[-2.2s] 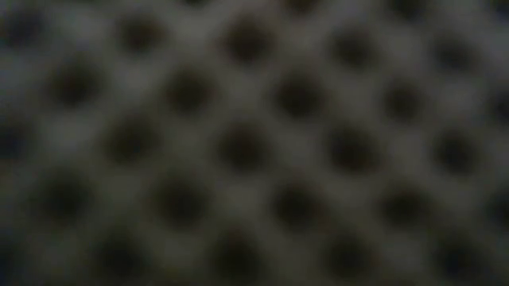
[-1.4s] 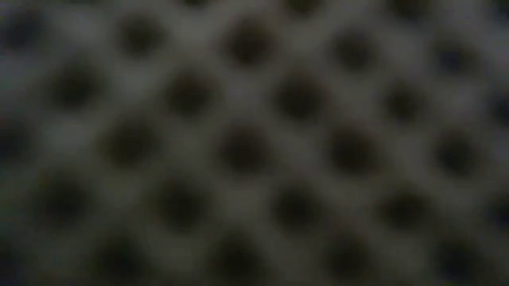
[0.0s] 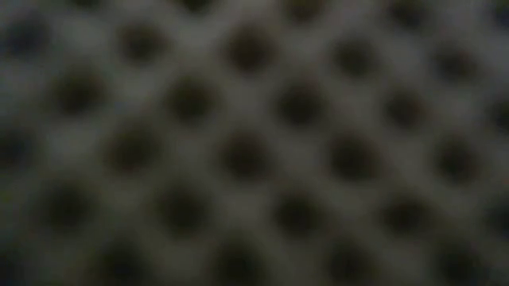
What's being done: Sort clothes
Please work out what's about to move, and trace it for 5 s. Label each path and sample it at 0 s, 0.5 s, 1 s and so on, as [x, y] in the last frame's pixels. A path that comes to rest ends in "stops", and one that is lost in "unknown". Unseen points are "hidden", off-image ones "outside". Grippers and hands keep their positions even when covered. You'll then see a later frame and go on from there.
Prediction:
white waffle-textured cloth: [255, 140] [255, 139] [255, 138] [255, 138] [255, 138] [255, 138] [255, 138] [249, 137] [239, 137] [229, 136] [211, 120]

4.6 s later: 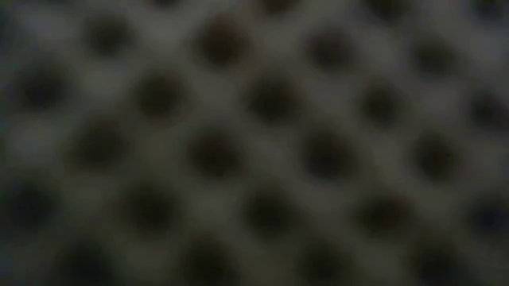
white waffle-textured cloth: [227, 136] [207, 116] [188, 96] [189, 97] [190, 98] [192, 100] [192, 100] [192, 100] [204, 109] [225, 123] [246, 137]

